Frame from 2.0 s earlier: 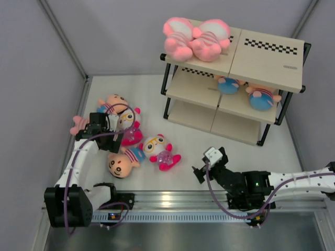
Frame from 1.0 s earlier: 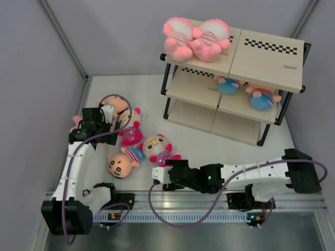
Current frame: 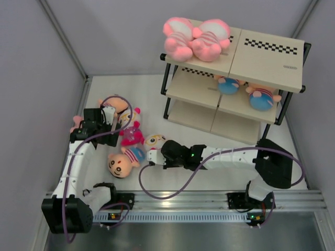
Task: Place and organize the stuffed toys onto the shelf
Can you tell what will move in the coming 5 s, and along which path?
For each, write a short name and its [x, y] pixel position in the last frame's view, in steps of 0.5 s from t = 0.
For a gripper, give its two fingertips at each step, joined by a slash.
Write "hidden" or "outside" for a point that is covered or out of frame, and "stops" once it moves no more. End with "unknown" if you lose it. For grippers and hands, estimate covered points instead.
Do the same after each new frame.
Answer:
magenta and white plush with glasses: [160, 150] [174, 130] [186, 111] [190, 107] stops
magenta and white plush with glasses: [130, 127] [130, 127] [130, 127] [130, 127] [130, 127] [131, 126] [131, 122] [132, 121] [130, 131] [133, 129] [196, 151]
robot's left gripper: [95, 136]/[114, 141] [95, 136]/[114, 141] [94, 136]/[113, 141] [95, 136]/[113, 141] [99, 135]/[116, 142] [119, 133]/[131, 140] [127, 133]/[127, 133] [128, 130]/[128, 130] [128, 138]/[128, 138] [122, 134]/[133, 145] [121, 132]/[134, 144]
robot's right gripper: [171, 157]/[171, 156] [188, 140]/[188, 139] [189, 119]/[189, 118] [188, 118]/[193, 112] [184, 120]/[193, 110] [185, 123]/[198, 112] [179, 134]/[192, 120] [151, 146]/[159, 125] [130, 146]/[136, 124] [141, 134]/[141, 133] [193, 150]/[194, 149]

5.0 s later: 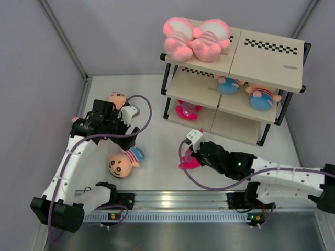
magenta and white plush with glasses: [196, 152] [221, 126] [216, 124] [218, 122] [218, 120] [221, 119] [225, 117] [228, 117] [231, 118] stops
robot's left gripper: [121, 132]/[134, 144] [121, 132]/[134, 144] [120, 132]/[134, 144] [120, 132]/[134, 144] [121, 132]/[134, 144] [122, 132]/[135, 144] [122, 132]/[135, 144] [122, 132]/[135, 144] [121, 132]/[134, 144] [112, 132]/[127, 144] [122, 159]/[128, 170]
robot's right gripper: [193, 150]/[194, 149] [225, 124]/[225, 123] [218, 124]/[218, 124] [220, 125]/[224, 123] [216, 127]/[228, 122] [211, 137]/[219, 128] [218, 127]/[219, 126] [227, 128]/[227, 128] [233, 128]/[233, 127] [230, 132]/[235, 124] [219, 130]/[229, 119]

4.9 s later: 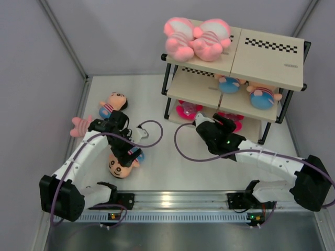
boy doll in blue shorts: [126, 162] [130, 162] [155, 151] [156, 160] [157, 164] [162, 151] [179, 110] [188, 85] [202, 81] [199, 79] [207, 76]
robot's left gripper: [121, 151]/[130, 166] [125, 165]/[125, 166] [147, 153]/[147, 153] [150, 166]/[150, 166] [149, 166]/[149, 167] [148, 143]/[150, 159] [128, 127]/[139, 145] [127, 129]/[138, 146] [128, 130]/[139, 148] stops
robot's right gripper: [223, 130]/[231, 120] [201, 137]/[214, 120] [184, 154]/[187, 128] [175, 165]/[166, 142] [172, 166]/[168, 156] [177, 152]/[177, 151] [192, 114]/[193, 113] [195, 93]/[196, 92] [209, 90]/[210, 90] [198, 88]/[198, 88] [206, 83]/[207, 83]

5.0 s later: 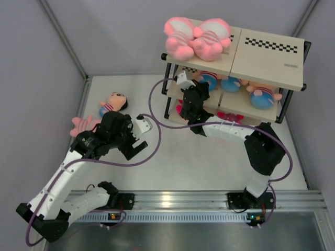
boy doll in blue shorts: [207, 75] [217, 77] [217, 78] [216, 80] stops
boy doll in blue shorts: [113, 106] [113, 106] [113, 106] [113, 106] [113, 106] [113, 106] [113, 106] [113, 106] [113, 106] [115, 108] [122, 115]
boy doll in blue shorts: [232, 79] [239, 79] stops
robot's left gripper: [128, 132]/[139, 150] [128, 133]/[139, 150] [128, 133]/[139, 150] [128, 133]/[139, 150] [127, 133]/[138, 150] [122, 132]/[135, 148] [109, 129]/[124, 141] [103, 125]/[119, 135] [99, 119]/[114, 128] [105, 116]/[105, 116] [110, 117]/[110, 117]
robot's right gripper: [207, 83]/[207, 83] [217, 85]/[218, 85] [215, 89]/[223, 87] [207, 95]/[222, 90] [209, 102]/[228, 90] [219, 103]/[232, 93] [217, 95]/[218, 94] [211, 93]/[212, 92] [207, 89]/[208, 89] [211, 89]/[214, 87] [191, 109]/[207, 90]

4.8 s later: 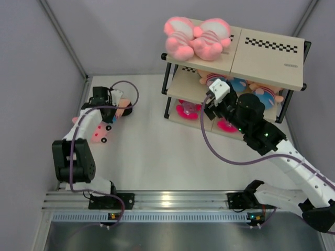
boy doll in blue shorts: [119, 110] [130, 127] [136, 134] [137, 136] [145, 139] [156, 127] [145, 121] [138, 120] [139, 121] [141, 131] [140, 135]
robot's left gripper: [109, 120]/[109, 120] [117, 134]/[117, 134] [119, 143]/[119, 143] [124, 144]/[124, 144] [125, 141]/[127, 144] [119, 130]/[131, 147] [126, 118]/[135, 138] [128, 115]/[137, 135] [134, 125]/[134, 125] [129, 136]/[129, 136] [127, 136]/[127, 136]
robot's right gripper: [202, 102]/[215, 89] [151, 139]/[158, 115] [137, 153]/[136, 130] [134, 146]/[133, 125] [132, 141]/[132, 140] [156, 129]/[156, 127] [139, 116]/[139, 114] [133, 117]/[134, 115] [135, 121]/[137, 115] [153, 136]/[160, 110] [147, 145]/[148, 123]

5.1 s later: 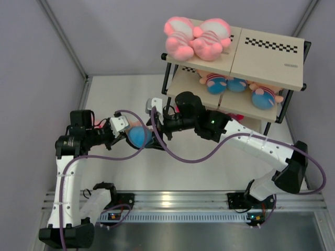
boy doll in blue shorts: [139, 135] [143, 132] [173, 93] [180, 89] [183, 83] [185, 79] [186, 75] stops
light pink striped plush: [91, 130] [91, 130] [91, 130] [91, 130] [91, 130] [91, 130] [91, 130] [91, 130] [91, 130] [93, 129] [98, 127]
robot's left gripper: [126, 136]/[126, 136] [121, 129]/[127, 140] [112, 124]/[124, 137] [114, 125]/[126, 137] [115, 125]/[126, 136] [115, 124]/[126, 136] [115, 124]/[126, 135] [115, 124]/[126, 136] [105, 126]/[119, 135] [89, 133]/[103, 137] [108, 132]/[109, 132]
robot's right gripper: [145, 146]/[146, 125] [145, 133]/[145, 132] [180, 97]/[181, 96] [183, 97]/[183, 96] [185, 92]/[185, 90] [187, 85]/[187, 84] [189, 80]/[189, 78] [193, 90]/[189, 76] [193, 93]/[190, 75] [188, 100]/[185, 81] [186, 108]/[189, 86]

